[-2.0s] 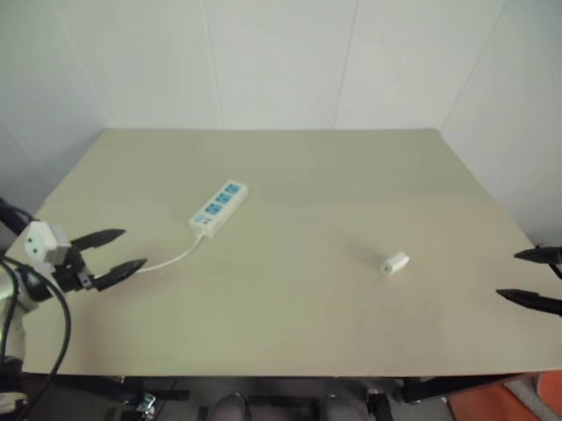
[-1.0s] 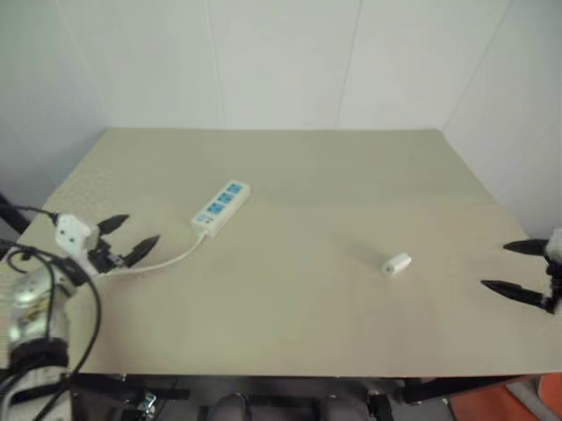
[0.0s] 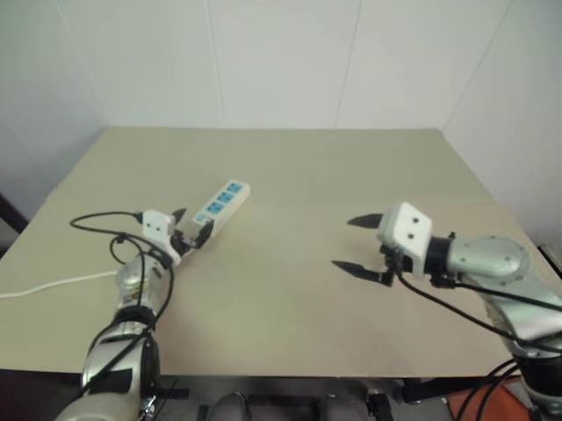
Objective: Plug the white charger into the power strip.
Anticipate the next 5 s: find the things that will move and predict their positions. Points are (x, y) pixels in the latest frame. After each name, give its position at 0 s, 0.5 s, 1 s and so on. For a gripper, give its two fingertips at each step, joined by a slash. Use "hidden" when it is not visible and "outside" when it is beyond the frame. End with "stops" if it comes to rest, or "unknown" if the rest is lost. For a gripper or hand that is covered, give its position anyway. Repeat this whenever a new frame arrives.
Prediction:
white power strip with blue sockets: (220, 209) (220, 209) (220, 209) (225, 214) (277, 251) (296, 277) (294, 279) (292, 280) (289, 279) (288, 281) (286, 284)
white charger: hidden hidden hidden hidden (395, 264) (395, 264) (395, 264) (395, 264) (395, 264) hidden (348, 225)
left gripper: (186, 208)/(213, 219) (190, 210)/(218, 219) (192, 213)/(219, 222) (200, 220)/(222, 230) (242, 246)/(254, 269) (260, 264)/(265, 292) (258, 266)/(262, 296) (256, 267)/(261, 297) (253, 268)/(259, 297) (252, 270)/(257, 299) (250, 272)/(255, 302)
right gripper: (347, 222)/(331, 261) (343, 228)/(328, 266) (345, 230)/(330, 269) (350, 230)/(334, 268) (369, 227)/(353, 265) (404, 236)/(409, 275) (381, 248)/(403, 279) (371, 253)/(396, 280) (367, 256)/(392, 281) (360, 240)/(369, 261) (335, 216)/(338, 235)

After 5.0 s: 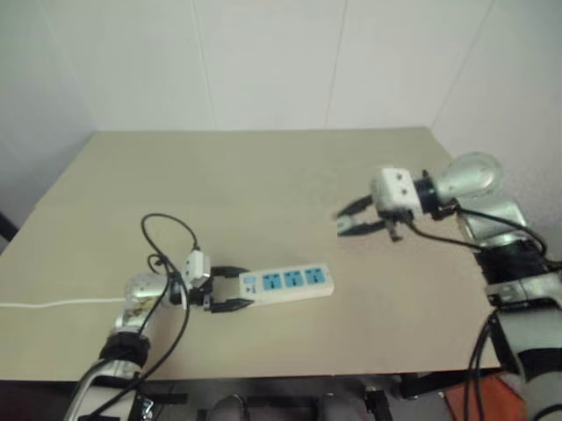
white charger: (348, 225) (298, 236) (275, 257) (275, 261) (276, 265) (277, 268) (276, 270) stops
right gripper: (335, 216)/(338, 235) (293, 219)/(290, 232) (270, 242)/(268, 255) (271, 245)/(269, 257) (272, 251)/(270, 262) (272, 253)/(270, 265) (271, 256)/(269, 269) (269, 258)/(269, 276) (269, 258)/(268, 283) (268, 259)/(268, 291) (273, 258)/(273, 291)

